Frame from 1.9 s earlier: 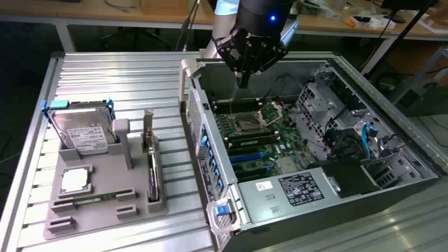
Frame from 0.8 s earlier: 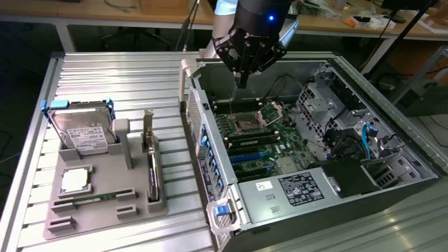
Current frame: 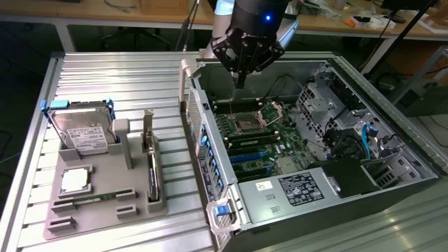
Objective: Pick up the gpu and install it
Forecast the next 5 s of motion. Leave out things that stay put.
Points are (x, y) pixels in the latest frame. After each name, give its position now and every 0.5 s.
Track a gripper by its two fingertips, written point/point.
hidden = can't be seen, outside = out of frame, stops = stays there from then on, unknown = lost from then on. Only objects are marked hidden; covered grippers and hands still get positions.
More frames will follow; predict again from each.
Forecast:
gripper: (238, 85)/(238, 85) (237, 85)/(237, 85) (236, 85)/(236, 85) (235, 85)/(235, 85) (234, 85)/(234, 85) (233, 85)/(232, 85) (232, 85)/(231, 85) (231, 85)/(231, 85) stops

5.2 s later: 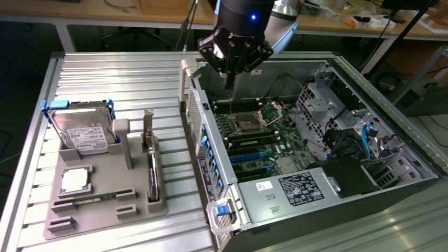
gripper: (227, 85)/(227, 85) (227, 85)/(226, 85) (226, 85)/(226, 85) (226, 85)/(225, 85) (225, 86)/(225, 86) (225, 86)/(225, 86) (225, 86)/(225, 86) (218, 87)/(218, 87) (205, 92)/(205, 92) (193, 96)/(193, 96) (180, 100)/(180, 100)

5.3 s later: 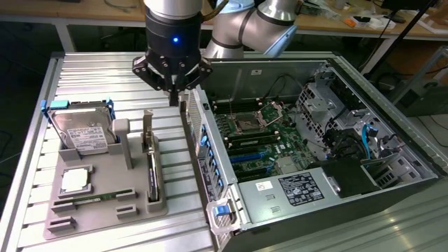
gripper: (173, 102)/(173, 102) (161, 104)/(160, 104) (148, 106)/(148, 106) (138, 107)/(138, 107) (138, 107)/(138, 107) (138, 107)/(138, 107) (144, 107)/(132, 108) (151, 116)/(127, 117) (163, 128)/(124, 131) (173, 131)/(126, 134) (176, 138)/(127, 143)

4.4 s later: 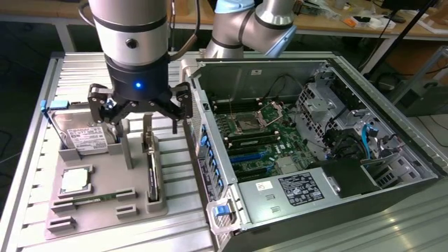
gripper: (172, 130)/(125, 133) (175, 136)/(126, 141) (176, 145)/(127, 150) (173, 151)/(130, 155) (168, 160)/(135, 163) (169, 165)/(136, 169) (167, 170)/(143, 173) (166, 171)/(148, 173) (163, 170)/(145, 173) (160, 171)/(147, 173) (158, 171)/(149, 172)

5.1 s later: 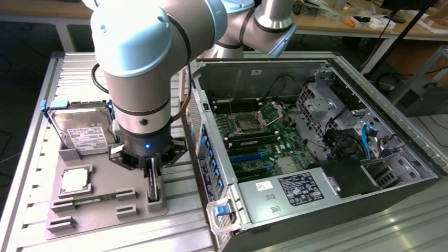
graphics card: (150, 161) (150, 158) (150, 154) (149, 150) (148, 139) (147, 131) (147, 123) (146, 115) (150, 107) (160, 104) (176, 103)
gripper: (158, 171)/(149, 172) (158, 167)/(148, 169) (157, 162)/(148, 163) (157, 156)/(147, 157) (156, 146)/(145, 147) (155, 138)/(144, 139) (155, 129)/(143, 131) (154, 120)/(142, 121) (157, 110)/(144, 111) (170, 107)/(157, 108) (186, 105)/(174, 107)

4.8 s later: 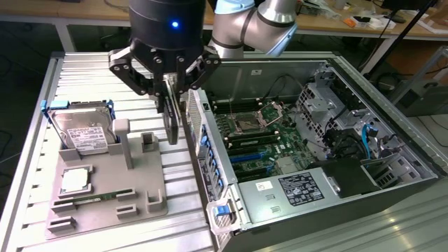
graphics card: (168, 103) (188, 103) (206, 104) (220, 105) (234, 106) (248, 106) (259, 106) (271, 106) (283, 106) (295, 106) (305, 106)
gripper: (179, 106)/(167, 107) (196, 105)/(185, 106) (210, 105)/(199, 107) (224, 106)/(214, 108) (237, 107)/(227, 108) (249, 107)/(240, 109) (263, 109)/(253, 110) (274, 109)/(265, 111) (285, 109)/(277, 111) (297, 110)/(289, 111) (308, 110)/(300, 111)

